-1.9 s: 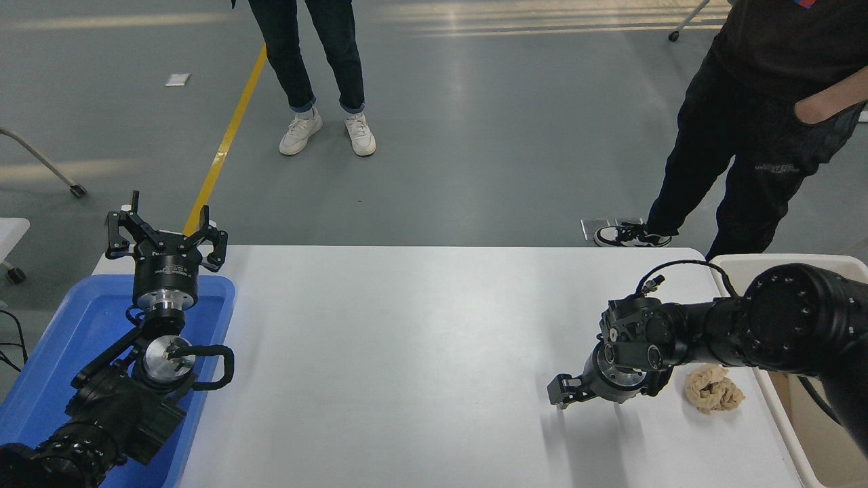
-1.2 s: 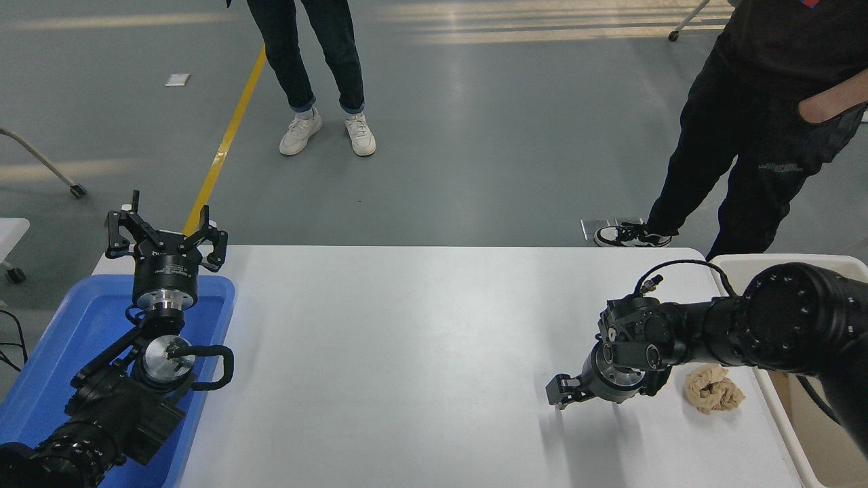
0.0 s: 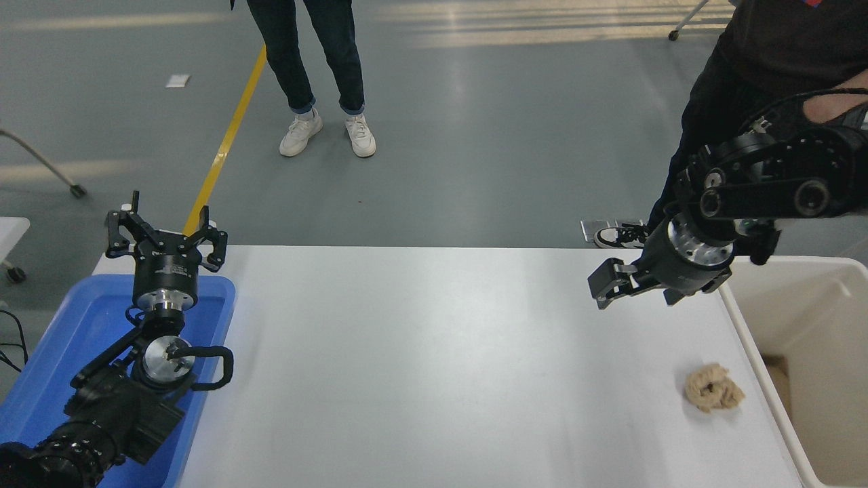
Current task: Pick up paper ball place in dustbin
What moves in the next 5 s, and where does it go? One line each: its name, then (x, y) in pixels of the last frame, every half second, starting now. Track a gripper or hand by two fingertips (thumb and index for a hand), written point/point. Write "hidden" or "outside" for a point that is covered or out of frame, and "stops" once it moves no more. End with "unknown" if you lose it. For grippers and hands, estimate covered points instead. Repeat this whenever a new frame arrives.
crumpled brown paper ball: (713, 389) (713, 389) (713, 389) (713, 389) (713, 389) (713, 389) (713, 389) (716, 391) (713, 382) (735, 344) (735, 262)
left hand: outside outside (689, 70)/(679, 75) (692, 83)/(685, 85) (688, 89)/(678, 89) stops
robot's right gripper: (601, 301)/(663, 299) (646, 240)/(721, 239) (718, 259)/(801, 251) (837, 295)/outside (781, 330)/(855, 337) (718, 351)/(781, 363) (692, 368)/(752, 381) (695, 372)/(753, 385) (718, 375)/(718, 375) (741, 327)/(741, 327) (738, 247)/(738, 247)

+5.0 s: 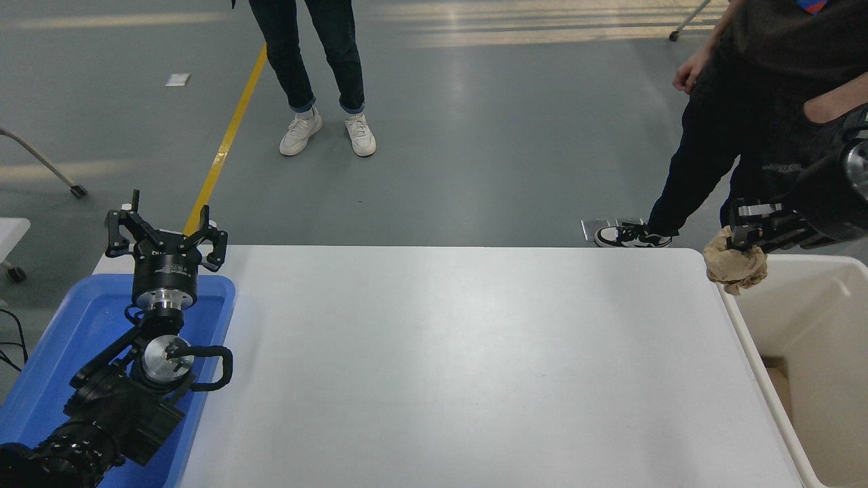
crumpled brown paper ball: (735, 260) (773, 246) (849, 233) hidden hidden (842, 368) (826, 374) hidden hidden (773, 352) (766, 294)
silver foil tray: hidden hidden hidden hidden hidden hidden hidden hidden hidden (792, 365) (779, 282)
left hand: (688, 89)/(678, 89) (688, 89)/(678, 89) (688, 91)/(678, 91) (690, 91)/(680, 91) (695, 102)/(684, 102) (695, 108)/(683, 108) (679, 107)/(667, 107) (640, 114)/(627, 116) (705, 88)/(692, 90) (738, 189)/(729, 193) (737, 228)/(728, 236)
right hand: (804, 110)/(802, 127) (803, 110)/(802, 127) (805, 111)/(803, 129) (810, 114)/(807, 130) (831, 122)/(831, 139) (843, 131)/(846, 147) (829, 130)/(832, 147) (859, 100)/(838, 115) (791, 341)/(792, 363) (795, 374)/(812, 394) (791, 409)/(803, 424)
robot's right gripper: (739, 245)/(739, 245) (787, 224)/(787, 224) outside outside outside (861, 362)/(861, 362) (823, 348)/outside (801, 343)/(863, 376) (738, 323)/(799, 347) (653, 297)/(713, 315) (570, 275)/(632, 286)

